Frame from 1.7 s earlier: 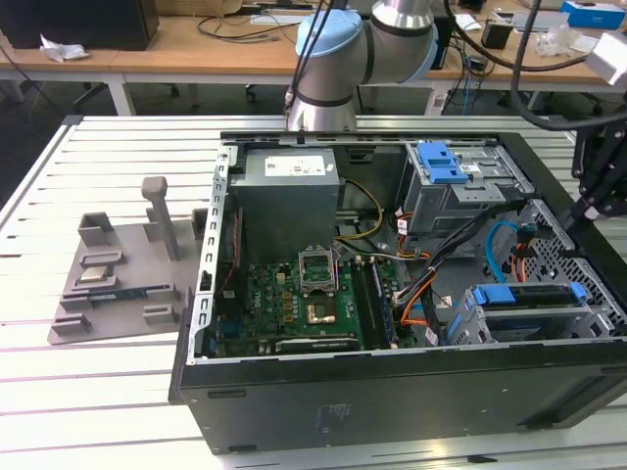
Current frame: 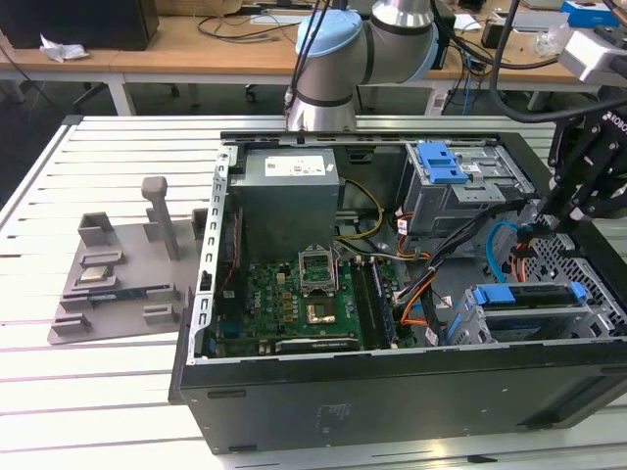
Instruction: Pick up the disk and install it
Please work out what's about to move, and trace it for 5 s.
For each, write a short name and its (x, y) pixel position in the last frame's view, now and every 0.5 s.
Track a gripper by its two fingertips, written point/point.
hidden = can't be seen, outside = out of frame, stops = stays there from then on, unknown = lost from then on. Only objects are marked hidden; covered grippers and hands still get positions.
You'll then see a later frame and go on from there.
black Robotiq gripper: (536, 217)/(554, 233) (535, 218)/(554, 234) (535, 218)/(554, 234) (532, 216)/(550, 232) (529, 214)/(546, 230) (527, 214)/(545, 230) (525, 216)/(542, 232) (523, 220)/(540, 235) (522, 225)/(538, 240) (523, 228)/(536, 240) (528, 232)/(533, 237)

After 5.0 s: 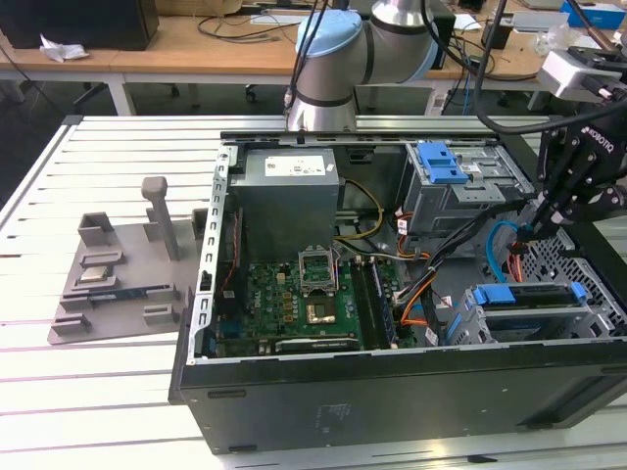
red and orange power cable: (522, 252) (523, 258) (525, 264) (528, 268) stops
black Robotiq gripper: (528, 232)/(533, 237) (530, 244)/(535, 250) (534, 256)/(539, 262) (539, 267)/(544, 274) (541, 273)/(546, 280) (541, 273)/(546, 280) (541, 273)/(546, 280) (541, 274)/(546, 281) (541, 276)/(546, 283) stops

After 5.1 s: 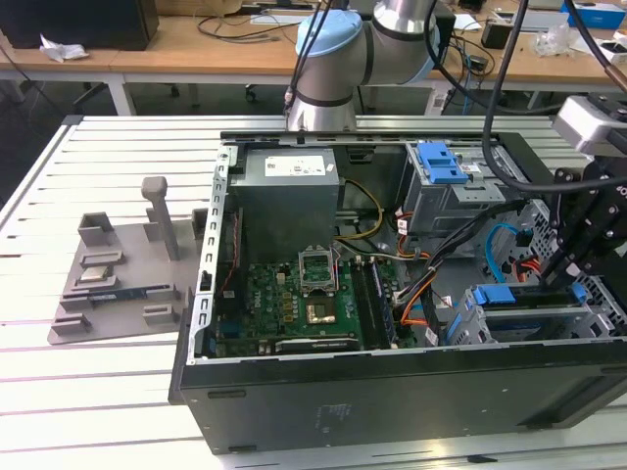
black Robotiq gripper: (541, 280)/(546, 287) (540, 281)/(545, 288) (539, 282)/(544, 289) (539, 283)/(544, 290) (538, 284)/(543, 291) (537, 285)/(542, 292) (547, 271)/(552, 278) (561, 249)/(567, 256) (560, 244)/(571, 257) (558, 240)/(575, 259) (556, 236)/(578, 260)

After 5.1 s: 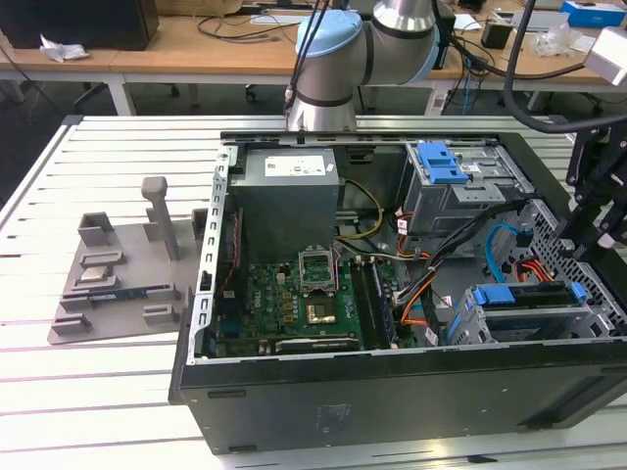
blue SATA data cable: (503, 249) (503, 249) (503, 249) (503, 249) (503, 249) (505, 253) (506, 258) (507, 259) stops
black Robotiq gripper: (555, 235)/(579, 260) (543, 235)/(563, 257) (531, 236)/(547, 254) (519, 236)/(531, 251) (507, 237)/(515, 248) (511, 253)/(518, 261) (515, 268)/(520, 275) (516, 272)/(521, 279) (517, 276)/(522, 282) (518, 279)/(522, 286) (518, 283)/(523, 290)

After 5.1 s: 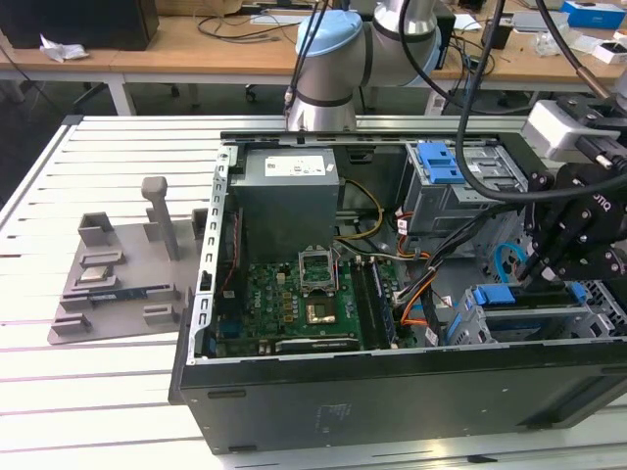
black Robotiq gripper: (518, 283)/(523, 290) (518, 281)/(523, 287) (519, 282)/(524, 288) (519, 283)/(524, 290) (520, 282)/(525, 289) (521, 281)/(527, 288) (521, 279)/(528, 288) (522, 278)/(529, 287) (526, 270)/(533, 279) (532, 260)/(538, 269) (537, 251)/(544, 259)

